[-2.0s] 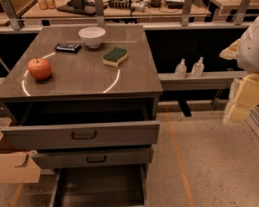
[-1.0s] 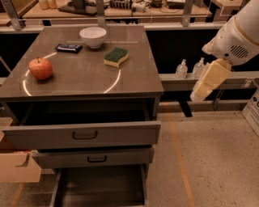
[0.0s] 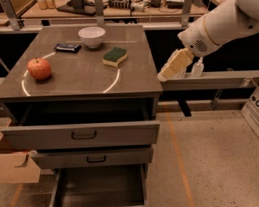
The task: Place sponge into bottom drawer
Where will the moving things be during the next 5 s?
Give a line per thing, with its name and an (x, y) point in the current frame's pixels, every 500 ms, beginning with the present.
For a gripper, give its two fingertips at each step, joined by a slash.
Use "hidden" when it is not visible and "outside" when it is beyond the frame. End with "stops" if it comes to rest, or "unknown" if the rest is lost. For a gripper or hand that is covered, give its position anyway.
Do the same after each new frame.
green and yellow sponge: (115, 57) (115, 57) (115, 57) (115, 57) (115, 57) (115, 57) (115, 57) (113, 58) (113, 58) (115, 57) (123, 57)
robot gripper: (161, 78)/(163, 70) (153, 77)/(155, 68) (139, 72)/(142, 63) (125, 71)/(129, 62) (115, 69)/(119, 59) (109, 67)/(113, 56) (104, 67)/(109, 55) (104, 67)/(108, 54) (106, 67)/(109, 53) (108, 67)/(112, 51) (117, 68)/(119, 49)

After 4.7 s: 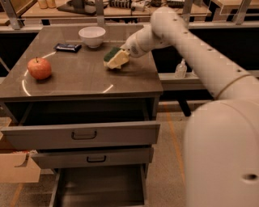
green and yellow sponge: (116, 57) (127, 57) (139, 57) (139, 65) (139, 74) (138, 91) (135, 128) (134, 158) (135, 167) (130, 171) (124, 179)
robot gripper: (109, 67)/(113, 51) (122, 68)/(123, 49) (134, 70)/(132, 46) (134, 79)/(132, 54) (133, 89)/(131, 62) (132, 108)/(129, 78) (129, 146)/(125, 113) (128, 178)/(124, 142) (128, 186)/(125, 150) (125, 190)/(121, 155) (120, 196)/(116, 164)

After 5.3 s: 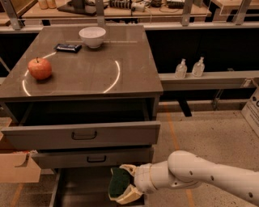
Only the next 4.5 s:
green and yellow sponge: (121, 185) (119, 187) (119, 186) (115, 185) (112, 186) (109, 188) (107, 189) (108, 187) (111, 187) (113, 187)
robot gripper: (117, 201)/(113, 170) (114, 202)/(112, 173) (114, 201)/(112, 173) (111, 200)/(108, 173) (107, 200)/(105, 175) (105, 201)/(103, 177) (103, 201)/(102, 178) (103, 199)/(104, 175) (104, 201)/(108, 172) (104, 201)/(111, 171)

